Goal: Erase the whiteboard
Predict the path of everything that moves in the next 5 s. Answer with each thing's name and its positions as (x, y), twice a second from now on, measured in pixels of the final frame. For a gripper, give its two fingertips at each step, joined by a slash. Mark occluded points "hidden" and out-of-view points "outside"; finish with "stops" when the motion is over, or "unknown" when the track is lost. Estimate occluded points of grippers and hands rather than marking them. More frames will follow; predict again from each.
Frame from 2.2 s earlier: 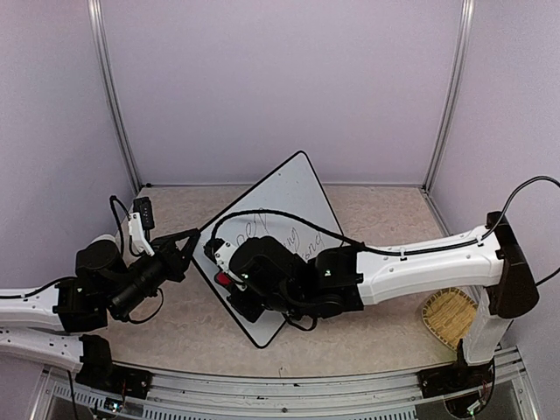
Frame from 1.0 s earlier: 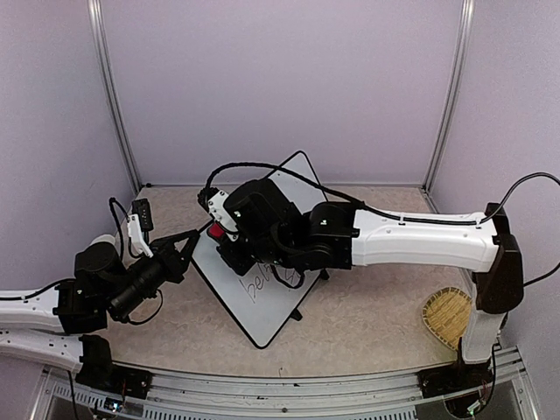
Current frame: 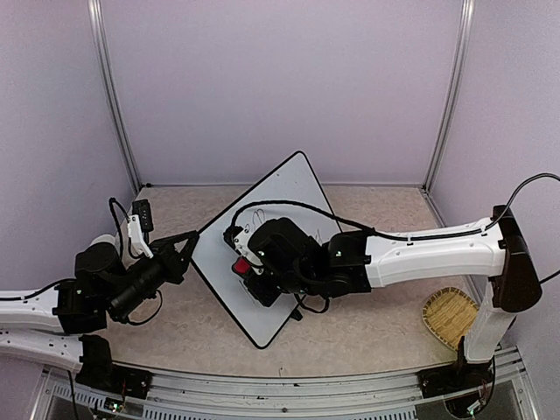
red and black eraser: (247, 276) (242, 267) (232, 249) (233, 245) (250, 267) (255, 272) (248, 257) (242, 244) (246, 248) stops
robot's right gripper: (246, 276)/(253, 268) (242, 266)/(249, 259) (225, 238)/(233, 230) (229, 244)/(237, 238) (251, 270)/(258, 263) (254, 273)/(260, 266) (248, 255)/(255, 248) (241, 244)/(248, 237) (246, 251)/(253, 245) (249, 256)/(256, 250) (244, 245)/(251, 239)

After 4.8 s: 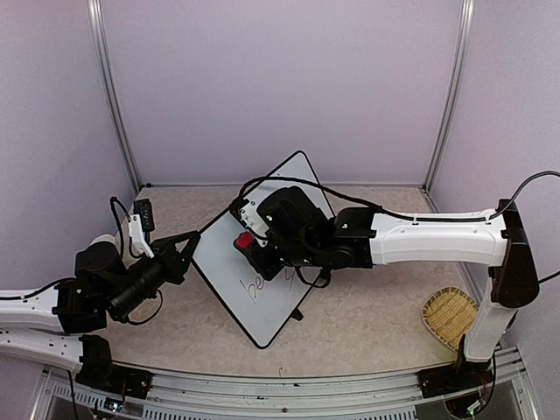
red and black eraser: (248, 250) (251, 252) (256, 254) (260, 257) (263, 261) (261, 257) (252, 243) (243, 228) (244, 228) (255, 244) (258, 247)
robot's right gripper: (247, 251)/(254, 245) (235, 232)/(242, 226) (245, 243)/(252, 237) (259, 260)/(266, 254) (261, 263)/(268, 257) (261, 259)/(267, 253) (249, 241)/(255, 235) (238, 222)/(245, 216) (242, 230)/(249, 225) (255, 248)/(261, 242) (259, 253)/(265, 247)

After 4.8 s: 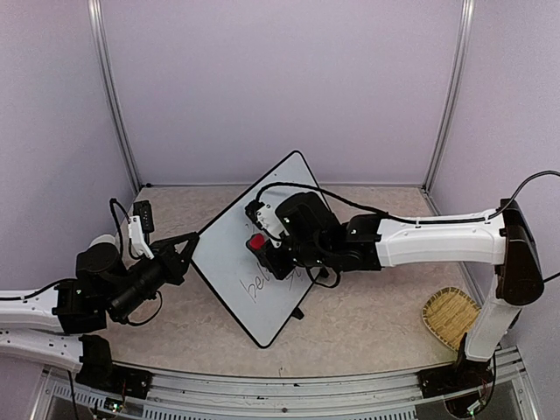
red and black eraser: (261, 251) (253, 238) (245, 225) (245, 224) (259, 241) (264, 248) (255, 233) (252, 227) (256, 232) (266, 246) (269, 248)
robot's right gripper: (259, 253)/(265, 247) (256, 246)/(263, 240) (242, 222)/(248, 216) (241, 222)/(247, 216) (260, 246)/(266, 240) (266, 254)/(272, 248) (254, 234)/(261, 228) (246, 217)/(252, 211) (251, 228)/(257, 222) (265, 248)/(271, 242) (269, 249)/(274, 243)

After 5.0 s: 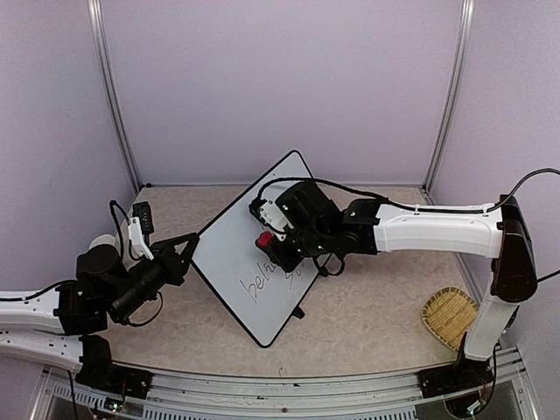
red and black eraser: (270, 249) (256, 224) (249, 213) (265, 233) (273, 243) (267, 233) (255, 212) (257, 217) (274, 241) (268, 232) (259, 216)
robot's right gripper: (269, 250)/(275, 244) (255, 226)/(261, 220) (248, 214)/(255, 208) (264, 233)/(270, 228) (273, 248)/(279, 242) (266, 234)/(272, 229) (252, 211)/(259, 206) (256, 219)/(263, 214) (274, 247)/(280, 241) (276, 249)/(282, 244) (259, 219)/(266, 214)

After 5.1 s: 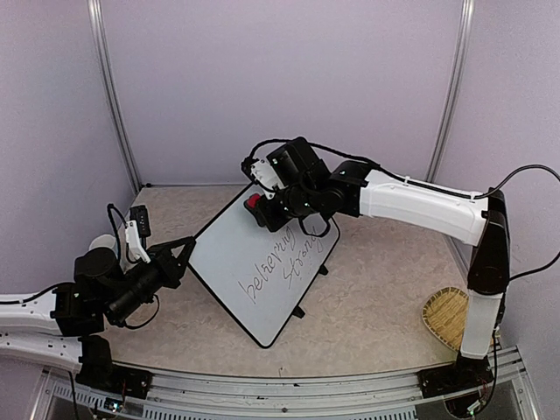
red and black eraser: (257, 211) (261, 217) (280, 248) (268, 221) (271, 202) (298, 201) (308, 204) (287, 196) (269, 196) (252, 204) (238, 217)
robot's right gripper: (257, 213)/(264, 208) (259, 220)/(266, 215) (279, 250)/(285, 246) (269, 225)/(276, 221) (271, 199)/(278, 196) (297, 201)/(304, 200) (308, 206)/(315, 205) (290, 200)/(296, 199) (257, 191)/(263, 188) (249, 205)/(256, 201) (234, 224)/(239, 218)

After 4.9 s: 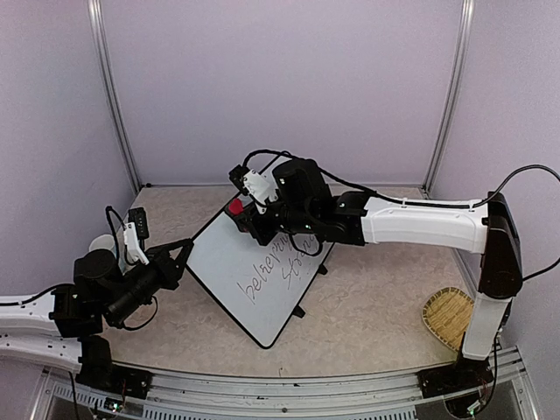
red and black eraser: (239, 216) (234, 221) (247, 212) (266, 194) (283, 181) (289, 175) (287, 174) (272, 183) (258, 201) (237, 228) (218, 256)
robot's right gripper: (236, 220)/(242, 214) (235, 222)/(241, 216) (247, 214)/(253, 208) (264, 197)/(270, 191) (286, 182)/(292, 178) (291, 172)/(297, 168) (286, 174)/(292, 169) (272, 181)/(278, 176) (259, 192)/(265, 186) (240, 212)/(245, 205) (213, 242)/(219, 233)

